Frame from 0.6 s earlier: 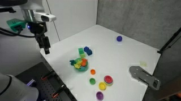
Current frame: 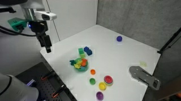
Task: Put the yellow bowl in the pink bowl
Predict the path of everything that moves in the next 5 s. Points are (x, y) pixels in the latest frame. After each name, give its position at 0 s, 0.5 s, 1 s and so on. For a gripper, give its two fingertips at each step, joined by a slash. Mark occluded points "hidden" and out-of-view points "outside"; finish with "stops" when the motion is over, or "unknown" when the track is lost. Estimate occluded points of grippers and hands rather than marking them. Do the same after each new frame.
gripper: (49, 53)/(43, 48) (59, 51)/(54, 45) (74, 59)/(69, 51) (90, 70)/(83, 62) (103, 79)/(95, 70) (107, 81)/(99, 72) (108, 87)/(101, 77) (109, 93)/(103, 83) (109, 97)/(102, 87) (109, 95)/(102, 87) (108, 92)/(105, 89)

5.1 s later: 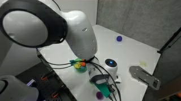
gripper: (107, 91)/(105, 89) (109, 90)/(108, 89) (111, 86)/(110, 85) (112, 79)/(111, 78) (113, 79)/(112, 78) (112, 81)/(112, 80) (111, 81)/(110, 80) (109, 82)/(106, 78) (111, 77)/(104, 69) (104, 71)/(98, 63) (94, 64)/(88, 57)

